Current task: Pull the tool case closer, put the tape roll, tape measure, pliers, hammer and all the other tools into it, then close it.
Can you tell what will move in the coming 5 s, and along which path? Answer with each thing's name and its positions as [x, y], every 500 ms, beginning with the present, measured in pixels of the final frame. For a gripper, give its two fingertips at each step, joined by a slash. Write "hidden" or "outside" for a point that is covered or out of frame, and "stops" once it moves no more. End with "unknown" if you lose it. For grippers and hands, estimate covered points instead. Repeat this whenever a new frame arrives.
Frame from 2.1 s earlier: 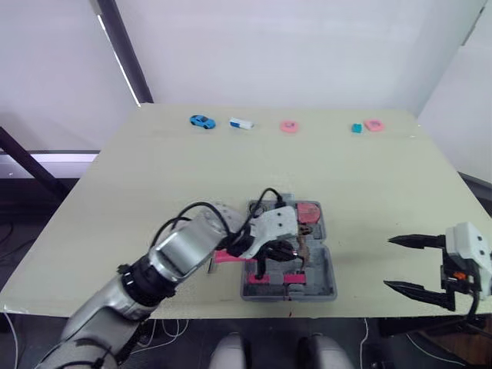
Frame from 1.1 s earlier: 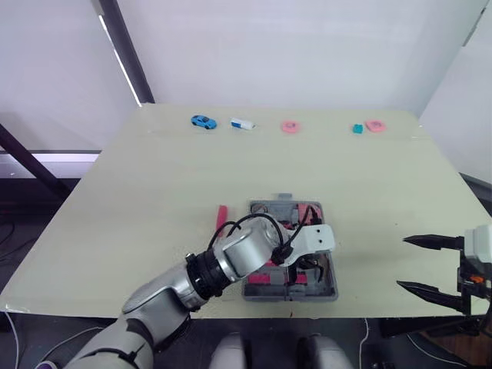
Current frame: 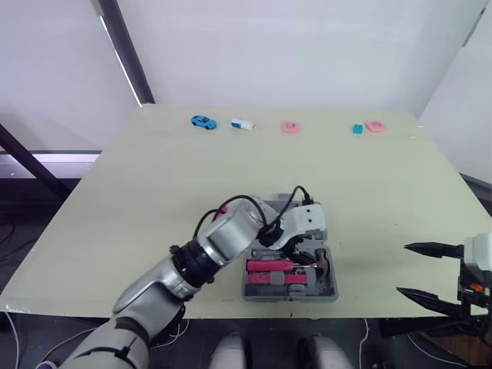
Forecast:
pink-handled screwdriver: [217, 237] [217, 237] [217, 237] [217, 237] [217, 237] [217, 237] [217, 237] [217, 237] [207, 248] [195, 269] [195, 273]
left gripper: [314, 258]/[314, 263] [299, 264]/[298, 268] [275, 249]/[275, 253] [252, 235]/[252, 238] [230, 225]/[234, 229] [213, 224]/[226, 230] [195, 223]/[218, 231] [201, 229]/[219, 233] [205, 245]/[215, 244] [192, 264]/[202, 263] [184, 265]/[210, 270]
right gripper: [404, 247]/[396, 288] [403, 244]/[394, 284] [384, 231]/[371, 264] [364, 218]/[347, 245] [353, 212]/[335, 237] [353, 217]/[339, 247] [354, 222]/[343, 256] [346, 221]/[338, 260] [336, 221]/[330, 263] [331, 229]/[328, 273] [327, 230]/[327, 277]

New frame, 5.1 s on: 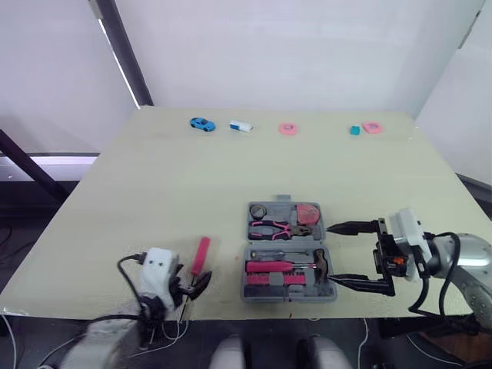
pink-handled screwdriver: [195, 274] [198, 271] [201, 270] [204, 269] [193, 271] [195, 260] [213, 253] [214, 254] [211, 258] [212, 259] [216, 258]
left gripper: [182, 264]/[211, 271] [183, 228]/[181, 262] [189, 238]/[192, 257] [195, 248]/[203, 253] [183, 261]/[192, 257] [194, 256]/[199, 260] [211, 249]/[218, 250] [211, 250]/[220, 250] [203, 253]/[218, 254] [200, 254]/[222, 257] [212, 253]/[226, 257]
right gripper: [326, 230]/[327, 277] [322, 224]/[320, 271] [324, 226]/[322, 273] [327, 228]/[324, 275] [326, 231]/[324, 278] [327, 234]/[324, 281] [332, 235]/[329, 281] [335, 234]/[333, 280] [339, 232]/[339, 276] [343, 226]/[344, 270] [341, 223]/[346, 267]

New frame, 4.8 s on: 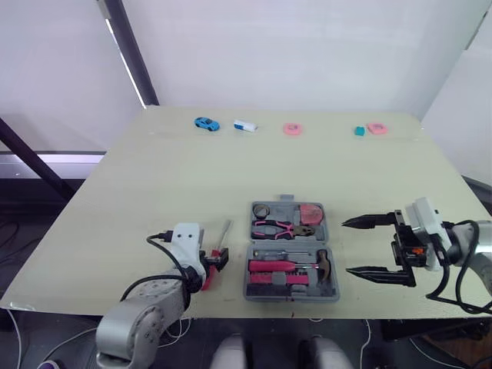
pink-handled screwdriver: [214, 258] [219, 258] [223, 259] [239, 265] [270, 277] [284, 287] [287, 292] stops
left gripper: [208, 253]/[224, 256] [217, 253]/[229, 258] [226, 254]/[233, 261] [243, 259]/[247, 268] [272, 273]/[275, 281] [285, 283]/[288, 292] [288, 287]/[290, 297] [290, 285]/[293, 296] [290, 280]/[294, 297] [290, 275]/[293, 294] [289, 271]/[289, 275]
right gripper: [341, 224]/[346, 269] [340, 220]/[346, 265] [339, 215]/[347, 260] [349, 220]/[358, 266] [375, 239]/[386, 287] [387, 248]/[398, 297] [389, 251]/[398, 299] [390, 252]/[399, 301] [390, 253]/[398, 302] [388, 253]/[396, 302] [383, 248]/[388, 295]

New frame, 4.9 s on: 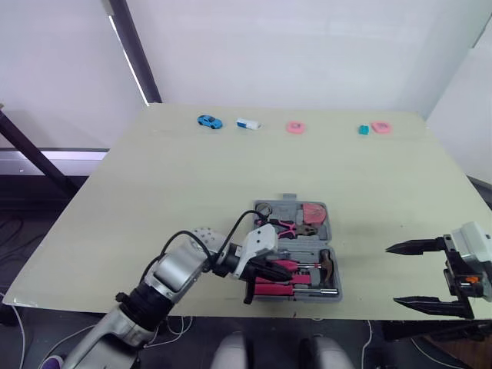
pink-handled hammer: [288, 267] [288, 267] [288, 267] [288, 267] [288, 267] [288, 267] [288, 267] [288, 267] [288, 270] [288, 276] [286, 279]
pink-handled screwdriver: [290, 291] [290, 291] [290, 291] [290, 291] [290, 291] [290, 291] [290, 291] [290, 291] [290, 295] [289, 302] [287, 306]
grey tool case: [288, 251] [288, 251] [288, 251] [288, 251] [288, 251] [288, 251] [288, 251] [289, 252] [290, 256] [288, 261] [287, 264]
pink and black pliers: [280, 231] [280, 231] [280, 231] [280, 231] [280, 231] [280, 231] [280, 231] [280, 231] [280, 233] [279, 238] [278, 241]
black tape roll: [258, 211] [258, 211] [258, 211] [258, 211] [258, 211] [258, 211] [258, 211] [258, 211] [258, 215] [256, 219] [255, 221]
pink bit holder: [277, 279] [277, 279] [277, 279] [277, 279] [277, 279] [277, 279] [277, 279] [277, 280] [278, 283] [278, 290] [276, 294]
clear tester screwdriver: [278, 254] [278, 254] [278, 254] [278, 254] [278, 254] [278, 254] [278, 254] [278, 254] [279, 257] [278, 263] [277, 266]
left gripper: [291, 274]/[291, 278] [279, 260]/[279, 264] [266, 246]/[266, 250] [254, 232]/[254, 235] [190, 250]/[212, 267] [195, 240]/[212, 253] [235, 239]/[236, 242] [250, 242]/[250, 244] [253, 247]/[252, 249] [252, 252]/[251, 254] [250, 255]/[250, 257]
right gripper: [386, 251]/[393, 299] [372, 238]/[370, 278] [358, 224]/[348, 256] [344, 211]/[325, 234] [393, 236]/[377, 260] [390, 240]/[376, 259] [341, 239]/[341, 242] [326, 243]/[326, 245] [323, 245]/[323, 247] [322, 250]/[322, 252] [320, 252]/[320, 255]

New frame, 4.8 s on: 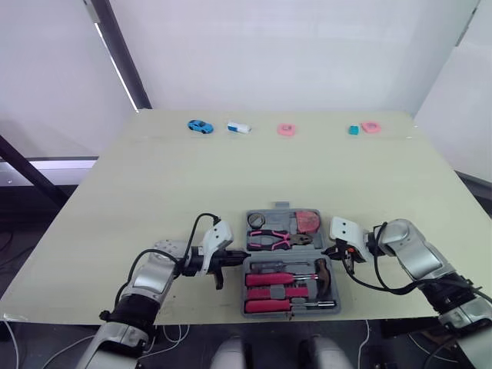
grey tool case: [288, 264] [286, 265] [285, 266] [285, 266] [285, 266] [285, 266] [285, 266] [285, 266] [284, 264] [284, 265] [289, 282]
black tape roll: [256, 221] [254, 222] [254, 222] [254, 222] [254, 222] [254, 222] [254, 222] [254, 222] [251, 220] [245, 218] hidden
left gripper: [251, 254]/[251, 256] [248, 256]/[248, 259] [248, 257]/[247, 259] [225, 255]/[230, 262] [188, 253]/[203, 268] [202, 250]/[215, 268] [251, 265]/[252, 268] [261, 275]/[261, 278] [260, 276]/[260, 279] [243, 276]/[243, 279] [200, 254]/[202, 258]
right gripper: [321, 251]/[321, 254] [319, 254]/[319, 256] [318, 254]/[318, 256] [347, 253]/[344, 262] [395, 251]/[386, 273] [398, 242]/[386, 265] [344, 232]/[334, 245] [312, 237]/[312, 240] [307, 237]/[307, 240] [314, 229]/[315, 233] [333, 243]/[333, 256]

